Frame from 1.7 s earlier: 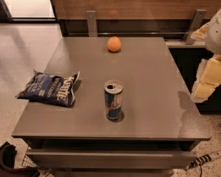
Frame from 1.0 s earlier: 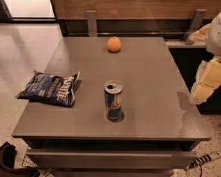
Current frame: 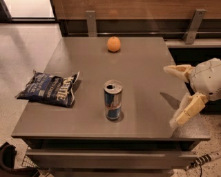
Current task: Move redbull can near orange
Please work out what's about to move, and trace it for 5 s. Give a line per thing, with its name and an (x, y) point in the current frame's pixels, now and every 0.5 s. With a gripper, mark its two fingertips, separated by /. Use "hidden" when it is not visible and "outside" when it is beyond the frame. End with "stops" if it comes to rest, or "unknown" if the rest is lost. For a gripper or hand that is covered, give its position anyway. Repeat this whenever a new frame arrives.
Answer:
robot gripper: (164, 69)/(172, 125) (153, 68)/(159, 122) (143, 66)/(145, 120) (137, 66)/(136, 119) (132, 69)/(129, 124) (126, 72)/(123, 128) (119, 75)/(116, 129) (113, 81)/(110, 125) (108, 90)/(104, 110) (107, 90)/(103, 110) (107, 89)/(103, 108)

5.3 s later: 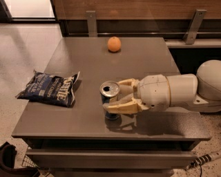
Red Bull can: (111, 100) (115, 77) (118, 55) (123, 34) (133, 17) (143, 20) (148, 25) (146, 32) (142, 40) (140, 44) (139, 45)
robot gripper: (107, 87)/(103, 106) (110, 66)/(107, 81) (113, 46)/(111, 56) (119, 26)/(117, 33) (128, 8)/(126, 15) (139, 12)/(137, 18) (144, 18)/(142, 24) (142, 24)/(140, 31) (139, 32)/(136, 39) (137, 36)/(134, 43) (136, 37)/(133, 45)

